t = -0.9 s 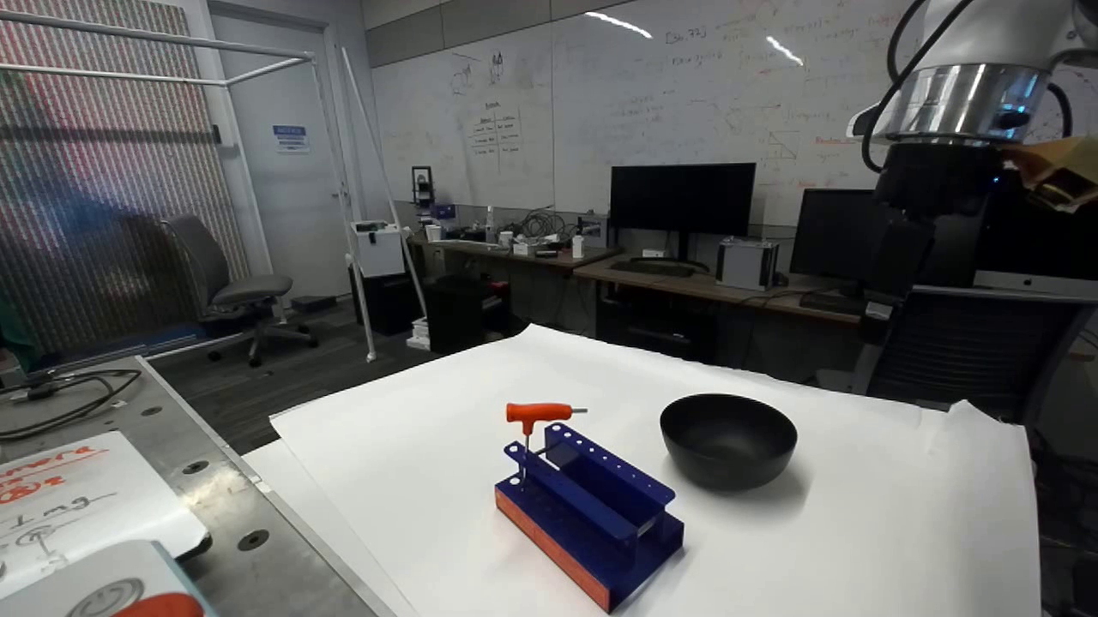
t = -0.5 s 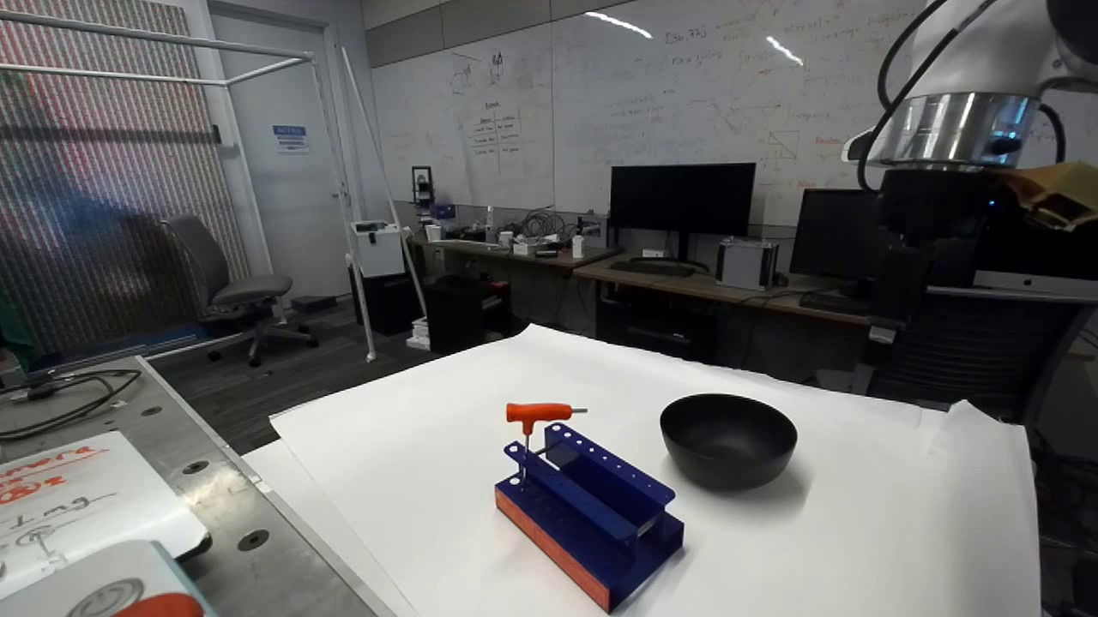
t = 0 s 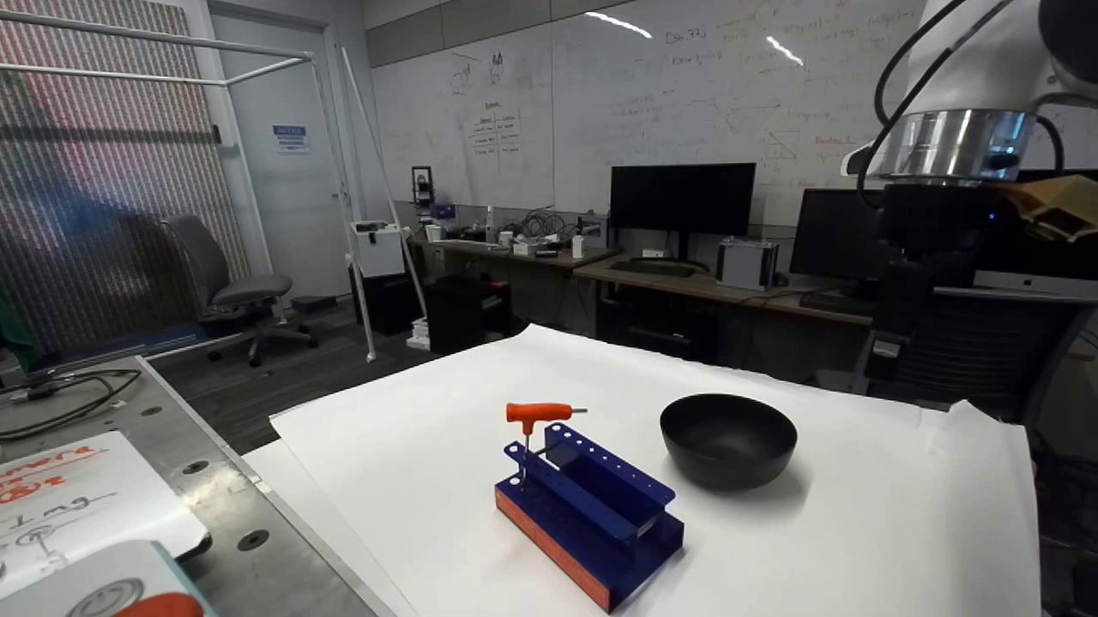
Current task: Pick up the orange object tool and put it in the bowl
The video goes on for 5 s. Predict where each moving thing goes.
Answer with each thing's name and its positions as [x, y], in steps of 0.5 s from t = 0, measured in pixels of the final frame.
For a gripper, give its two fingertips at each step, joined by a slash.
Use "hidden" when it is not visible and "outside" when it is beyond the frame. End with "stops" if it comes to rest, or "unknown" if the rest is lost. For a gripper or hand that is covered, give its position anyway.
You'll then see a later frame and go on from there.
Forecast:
gripper: [888, 359]/[878, 381] [888, 359]/[878, 381] [888, 359]/[878, 381] [888, 359]/[878, 381] [888, 362]/[878, 384] [888, 363]/[878, 386] [861, 361]/[855, 391] [861, 361]/[855, 390] [818, 346]/[821, 391] [668, 343]/[641, 397] [585, 392]/[551, 443]

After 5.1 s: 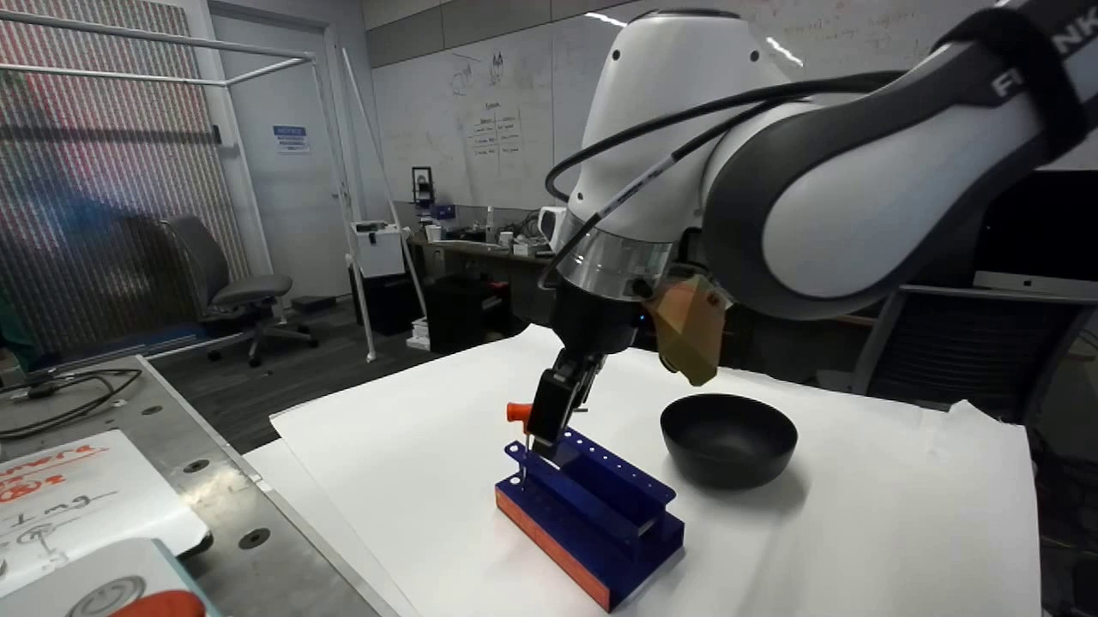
orange T-handle hex key: [537, 422] [538, 419] [538, 417] [538, 417] [536, 409] [558, 333] [625, 242] [671, 303] [717, 363] [732, 403] [726, 429]
gripper: [573, 400]/[541, 453] [537, 397]/[512, 451] [533, 380]/[516, 434] [530, 401]/[520, 439] [529, 422]/[526, 435] [529, 340]/[526, 351] [647, 228]/[643, 238] [711, 318]/[708, 329] [727, 369]/[723, 380] [732, 398]/[725, 419] [740, 400]/[721, 451]

